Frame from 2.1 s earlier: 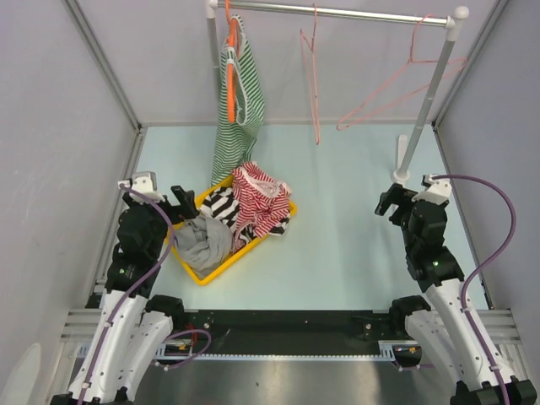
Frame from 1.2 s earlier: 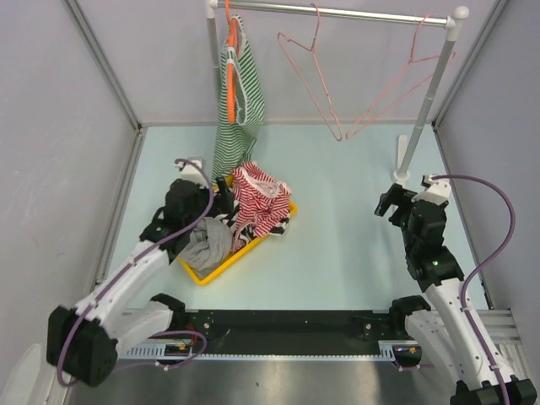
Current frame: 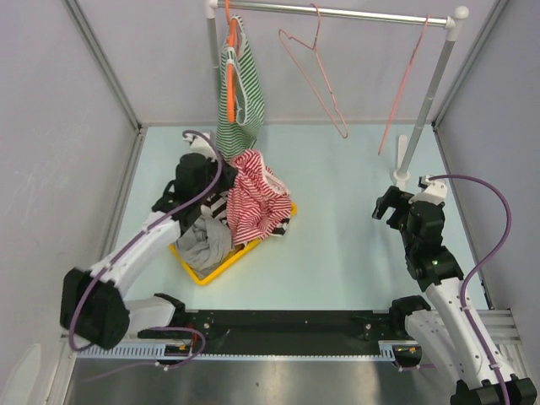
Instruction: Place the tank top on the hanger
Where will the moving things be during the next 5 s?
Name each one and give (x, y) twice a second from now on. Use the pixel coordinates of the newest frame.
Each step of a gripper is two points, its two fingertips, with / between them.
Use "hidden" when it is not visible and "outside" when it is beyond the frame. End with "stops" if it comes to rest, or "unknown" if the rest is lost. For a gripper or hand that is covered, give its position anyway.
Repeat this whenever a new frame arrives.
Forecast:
red and white striped tank top: (256, 197) (221, 207) (214, 200) (321, 210) (299, 247) (326, 245) (337, 245) (337, 243) (341, 236) (346, 229) (346, 227)
robot's left gripper: (237, 170)/(237, 170) (189, 164)/(189, 164) (195, 141)/(195, 141) (296, 173)/(296, 173) (319, 210)/(319, 210) (358, 207)/(358, 207) (312, 211)/(332, 231) (307, 268)/(323, 279) (323, 214)/(323, 214) (304, 212)/(326, 228) (316, 233)/(338, 245)
robot's right gripper: (380, 199)/(409, 208) (379, 199)/(409, 208) (378, 199)/(408, 208) (378, 199)/(407, 207) (376, 200)/(405, 209) (376, 204)/(404, 213) (371, 211)/(397, 222) (359, 225)/(384, 237) (359, 226)/(384, 238) (361, 235)/(386, 247) (350, 261)/(376, 270)

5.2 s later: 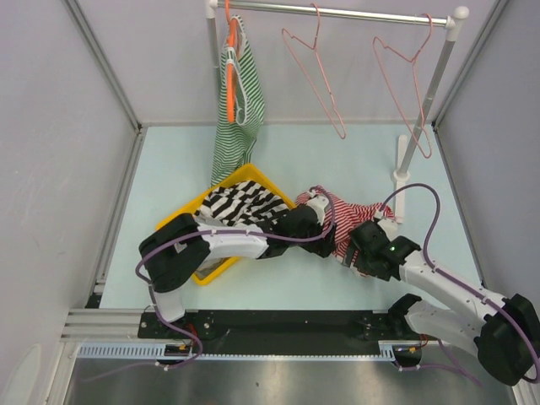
red and white striped tank top: (346, 226) (346, 223) (343, 212) (341, 200) stops
robot's left gripper: (317, 236)/(335, 246) (320, 211)/(320, 211) (318, 156)/(341, 164) (311, 233)/(331, 247) (317, 245)/(332, 253) (334, 245)/(334, 245) (316, 231)/(316, 231) (291, 238)/(311, 251) (271, 227)/(293, 239) (260, 228)/(283, 240) (259, 230)/(282, 242)
robot's right gripper: (348, 262)/(374, 272) (364, 258)/(364, 258) (390, 234)/(390, 234) (382, 237)/(382, 237) (379, 238)/(379, 238) (377, 240)/(377, 240) (357, 239)/(373, 245) (340, 233)/(364, 234) (364, 137)/(400, 140) (399, 99)/(432, 105) (396, 105)/(413, 108)

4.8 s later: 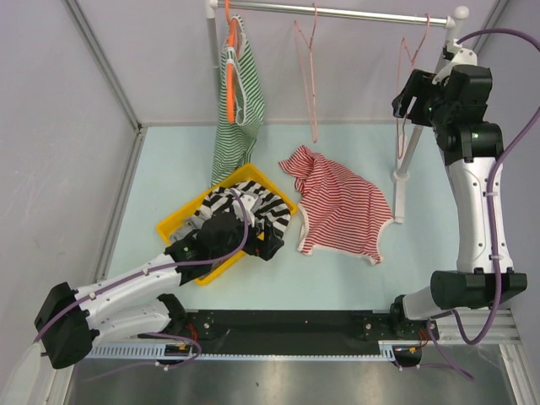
red and white striped tank top: (340, 204) (340, 204) (340, 204) (340, 204) (340, 204) (340, 204) (337, 201) (334, 198) stops
pink wire hanger: (406, 83) (403, 80) (397, 73) (390, 116) (392, 171) (377, 199) (361, 215) (345, 230) (341, 234) stops
robot's left gripper: (259, 229)/(282, 241) (259, 231)/(282, 242) (259, 231)/(282, 242) (263, 235)/(285, 246) (299, 237)/(317, 248) (301, 240)/(319, 247) (310, 244)/(310, 244) (301, 206)/(301, 206) (296, 200)/(296, 200) (292, 198)/(292, 198) (299, 199)/(299, 199)
robot's right gripper: (396, 101)/(420, 106) (402, 105)/(402, 105) (397, 87)/(397, 87) (388, 145)/(388, 145) (390, 195)/(390, 195) (378, 218)/(378, 218) (371, 225)/(371, 225) (350, 247)/(350, 247) (352, 254)/(352, 254) (356, 255)/(356, 255) (351, 257)/(351, 257)

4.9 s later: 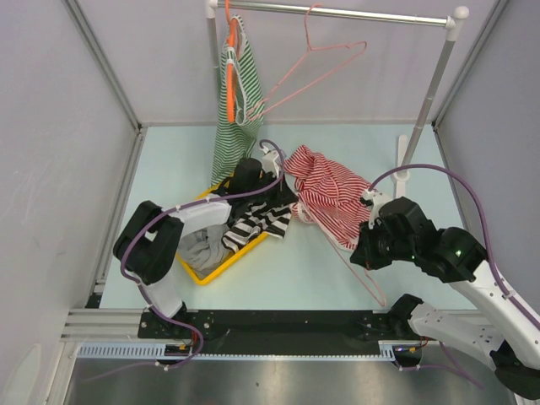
red and white striped tank top: (332, 195) (332, 195) (333, 195) (333, 195) (329, 204) (326, 205) (316, 213) (310, 217) (302, 226) stops
pink wire hanger: (341, 236) (340, 237) (341, 237) (338, 234) (342, 234) (339, 234) (329, 236) (325, 238) (319, 234) (320, 227) (317, 223)
robot's left gripper: (298, 198)/(298, 198) (296, 198)/(296, 198) (297, 194)/(297, 194) (304, 197)/(304, 197) (302, 192)/(304, 199) (277, 177)/(287, 199) (286, 182)/(289, 207) (291, 203)/(289, 213) (287, 218)/(287, 218) (289, 220)/(289, 220) (292, 229)/(292, 230)
robot's right gripper: (353, 259)/(353, 259) (350, 259)/(350, 259) (351, 260)/(351, 260) (347, 256)/(347, 256) (351, 254)/(351, 254) (348, 254)/(348, 254) (339, 259)/(339, 259) (336, 259)/(336, 259) (343, 249)/(343, 249) (350, 232)/(350, 232) (348, 222)/(348, 222)

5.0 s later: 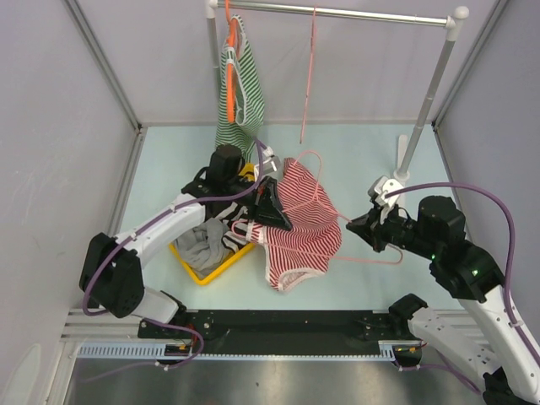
red and white striped tank top: (300, 227) (300, 228) (298, 228) (297, 226) (297, 225) (297, 225) (300, 217) (317, 211) (322, 207) (324, 203) (326, 198)
pink wire hanger: (317, 223) (319, 220) (309, 205) (301, 196) (300, 192) stops
robot's left gripper: (293, 229)/(293, 229) (294, 233)/(294, 233) (289, 216)/(289, 216) (286, 209)/(286, 209) (283, 204)/(283, 204) stops
robot's right gripper: (348, 222)/(348, 222) (347, 210)/(371, 192) (356, 203)/(381, 193) (289, 290)/(304, 274) (266, 295)/(282, 280) (271, 287)/(271, 287) (333, 226)/(333, 226) (374, 205)/(374, 205) (388, 197)/(388, 197) (397, 182)/(397, 182) (403, 167)/(403, 167)

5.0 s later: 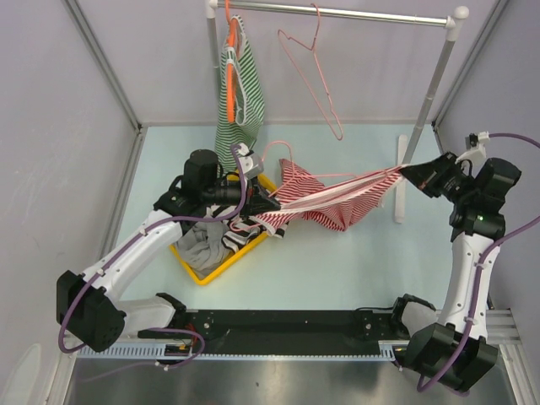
red and white striped tank top: (326, 198) (327, 197) (327, 203) (326, 204) (318, 208) (317, 212) (315, 217) (304, 222) (299, 225) stops
pink wire hanger: (302, 191) (303, 191) (302, 192) (300, 192) (303, 197) (305, 201) (303, 205) (291, 213) (286, 221) (291, 222) (300, 219)
robot's left gripper: (280, 206)/(280, 206) (280, 207)/(280, 207) (278, 206)/(278, 206) (275, 205)/(275, 205) (281, 213)/(281, 213) (281, 213)/(281, 213) (278, 218)/(278, 218) (267, 225)/(267, 225) (262, 233)/(262, 233) (261, 236)/(261, 236) (268, 206)/(266, 232)
robot's right gripper: (403, 168)/(403, 168) (405, 166)/(405, 166) (403, 178)/(403, 178) (398, 183)/(398, 183) (370, 179)/(370, 179) (350, 180)/(359, 181) (356, 175)/(379, 172) (346, 216)/(360, 198) (337, 231)/(348, 211) (331, 232)/(332, 230) (336, 238)/(336, 237)

